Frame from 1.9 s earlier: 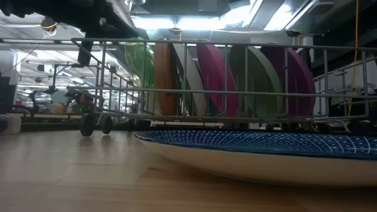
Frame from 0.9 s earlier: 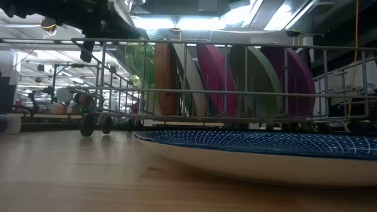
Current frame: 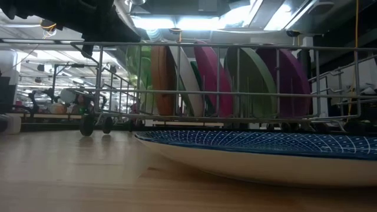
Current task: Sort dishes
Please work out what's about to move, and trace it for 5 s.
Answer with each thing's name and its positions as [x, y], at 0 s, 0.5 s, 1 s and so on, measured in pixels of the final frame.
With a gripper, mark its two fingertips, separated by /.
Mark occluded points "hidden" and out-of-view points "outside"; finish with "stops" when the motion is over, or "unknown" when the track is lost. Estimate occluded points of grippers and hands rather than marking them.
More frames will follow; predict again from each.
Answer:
translucent green plate: [145, 78] [154, 88] [157, 92] stops
robot's left gripper: [140, 42]/[141, 41] [135, 45]/[141, 39] [140, 25]/[145, 18] outside outside outside [264, 32]/[261, 41] [262, 30]/[260, 39] [266, 18]/[265, 27] [249, 41]/[246, 50] [233, 32]/[231, 39]

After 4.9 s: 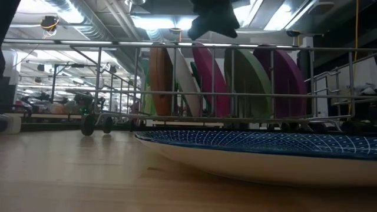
sage green plate: [248, 82] [248, 82] [250, 82] [252, 81] [255, 78] [262, 65] [257, 60] [250, 58] [243, 55] [239, 52] [242, 46]
pink plate: [211, 80] [211, 80] [212, 81] [214, 81] [217, 81] [220, 79] [222, 78] [220, 79] [218, 79] stops
robot's left gripper: [238, 30]/[236, 37] [224, 45]/[222, 50] [237, 45]/[234, 50] [242, 46]/[239, 52] [243, 46]/[243, 46] [249, 29]/[249, 29] [238, 29]/[238, 29] [232, 2]/[232, 2] [230, 10]/[230, 10] [221, 28]/[221, 28] [232, 15]/[232, 15]

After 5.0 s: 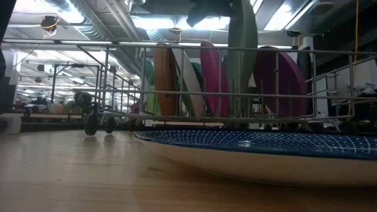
translucent green plate: [158, 92] [158, 92] [158, 92] [158, 92] [158, 92] [157, 92] [151, 93] stops
sage green plate: [242, 46] [237, 56] [239, 59] [238, 60] [237, 63] [232, 72] [229, 79] stops
pink plate: [216, 79] [216, 79] [216, 79] [216, 79] [216, 79] [215, 79] [208, 79] [206, 79] stops
wire dish rack: [224, 90] [224, 90] [224, 90] [224, 90] [224, 90] [223, 90] [217, 90] stops
robot's left gripper: [232, 15]/[232, 15] [222, 34]/[222, 34] [229, 29]/[229, 29] [229, 32]/[229, 32] [227, 35]/[227, 35] [218, 49]/[218, 49] [218, 50]/[216, 54] [217, 44]/[213, 50] [208, 42]/[204, 47] [228, 27]/[225, 32] [257, 23]/[254, 31]

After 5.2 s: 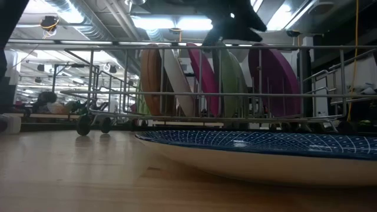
sage green plate: [227, 79] [222, 81] [219, 82] stops
purple plate: [274, 81] [275, 81] [278, 77] [289, 68] [287, 60] [285, 51] [272, 32] [269, 44] [267, 42] [264, 34] [263, 32]
robot's left gripper: [264, 32]/[260, 41] [269, 41]/[266, 50] [269, 42]/[268, 42] [274, 27]/[274, 27] [272, 26]/[272, 26] [265, 14]/[265, 14] outside [253, 13]/[253, 13] [255, 5]/[255, 5] outside [249, 5]/[249, 5]

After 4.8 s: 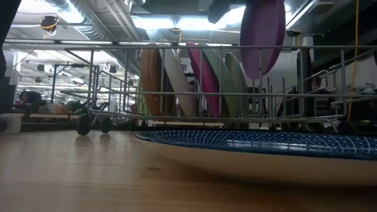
purple plate: [263, 29] [262, 35] [262, 41] [261, 49] [258, 65] [256, 71] [251, 73] stops
robot's left gripper: [249, 1]/[249, 1] [251, 6]/[251, 6] [252, 9]/[252, 9] [246, 25]/[246, 25] [235, 43]/[235, 43] [234, 39]/[232, 44] [213, 24]/[209, 28] [180, 27]/[171, 25] outside [159, 47]/[134, 45] [168, 114]/[143, 117]
robot's right gripper: outside outside outside outside outside outside outside [262, 2]/[268, 4] outside outside outside

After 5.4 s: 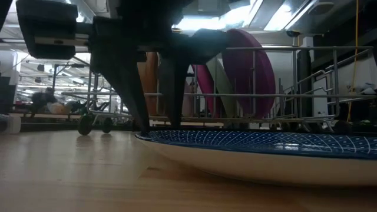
blue patterned plate: [277, 155] [280, 155] [259, 133] [250, 122] hidden hidden hidden hidden hidden hidden hidden
robot's left gripper: [176, 124]/[151, 128] [188, 136]/[164, 142] [201, 146]/[177, 154] [202, 164]/[178, 173] [205, 158]/[181, 168] [219, 57]/[197, 60] outside outside outside outside outside/[110, 0]
robot's right gripper: outside [363, 142]/outside [318, 81]/[336, 112] [272, 97]/[289, 123] [289, 93]/[295, 103] [296, 20]/[301, 31] outside outside outside outside outside

